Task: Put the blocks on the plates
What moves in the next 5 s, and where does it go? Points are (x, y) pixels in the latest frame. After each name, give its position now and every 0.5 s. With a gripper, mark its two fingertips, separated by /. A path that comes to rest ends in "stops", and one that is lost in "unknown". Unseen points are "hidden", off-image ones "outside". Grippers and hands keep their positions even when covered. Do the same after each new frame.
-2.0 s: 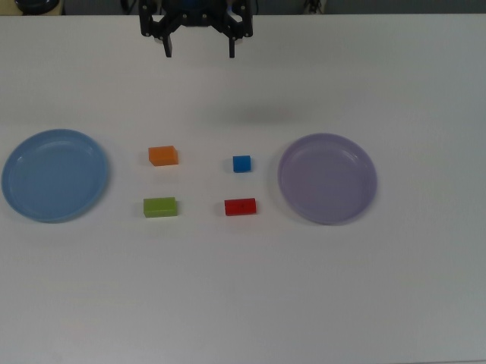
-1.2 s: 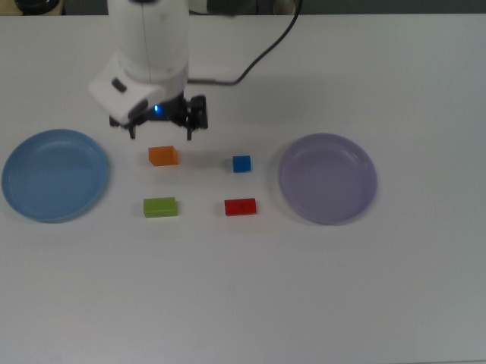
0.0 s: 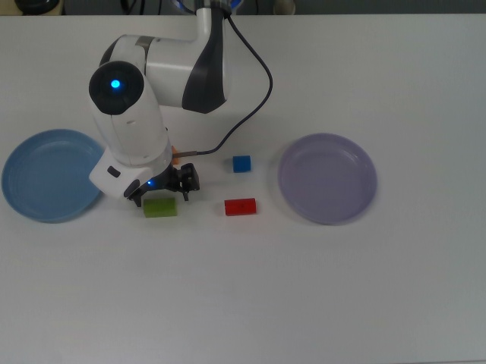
green rectangular block: (160, 207) (159, 209) (79, 187) (69, 183) stops
gripper: (141, 203)/(185, 197) (145, 206)/(176, 203) (68, 181)/(100, 184) (58, 176)/(87, 180) (44, 168)/(82, 175) (98, 141)/(142, 140) (129, 151)/(170, 149) (141, 154)/(175, 151) (136, 153)/(178, 150) (149, 155)/(188, 151) (158, 155)/(182, 152)

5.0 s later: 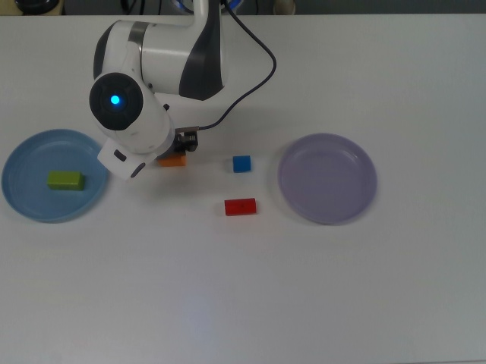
orange block: (172, 157) (125, 150) (61, 152) (63, 161) stops
red cylinder block: (240, 207) (240, 207) (240, 207) (240, 207) (240, 207) (240, 207) (240, 207) (239, 207) (238, 207) (239, 207) (275, 189)
gripper: (158, 155)/(182, 152) (113, 146)/(140, 146) (48, 144)/(74, 147) (41, 148)/(80, 152) (92, 163)/(139, 162) (187, 193)/(235, 185) (211, 209)/(255, 204) (211, 209)/(255, 206) (222, 211)/(258, 208) (225, 212)/(255, 209) (257, 194)/(289, 190)

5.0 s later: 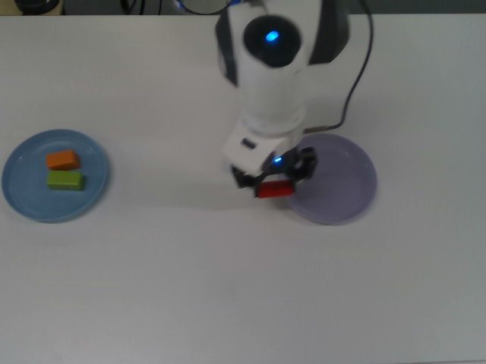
red cylinder block: (275, 189) (323, 175) (320, 181) (316, 183) stops
blue cube: hidden (241, 164) (241, 164) (241, 164) (241, 164) (241, 164) (241, 164) (240, 164) (259, 159) (311, 148) (318, 157)
gripper: (257, 194)/(289, 190) (307, 180)/(337, 175) (304, 186)/(332, 180) (296, 186)/(337, 179) (232, 165)/(276, 157) (217, 151)/(258, 142) (215, 159)/(253, 151) (226, 166)/(246, 161) (233, 162)/(251, 158) (304, 148)/(320, 142) (308, 159)/(327, 151)

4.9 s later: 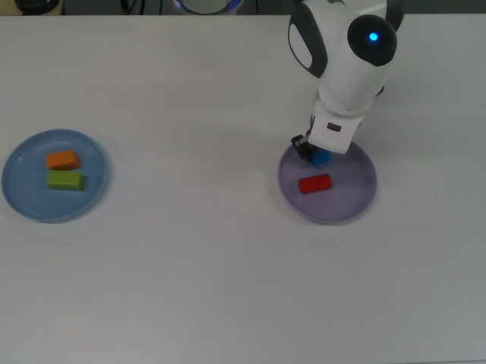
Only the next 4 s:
red cylinder block: (314, 184) (317, 190) (321, 199) (320, 197) (316, 187) (313, 180) (312, 176) stops
blue cube: (320, 155) (305, 164) stops
gripper: (309, 158)/(324, 151) (304, 163)/(340, 148) (269, 150)/(313, 145) (196, 69)/(249, 77) (160, 54)/(216, 65) (145, 34)/(202, 44) (146, 30)/(202, 40) (150, 33)/(206, 41) (150, 35)/(207, 39)

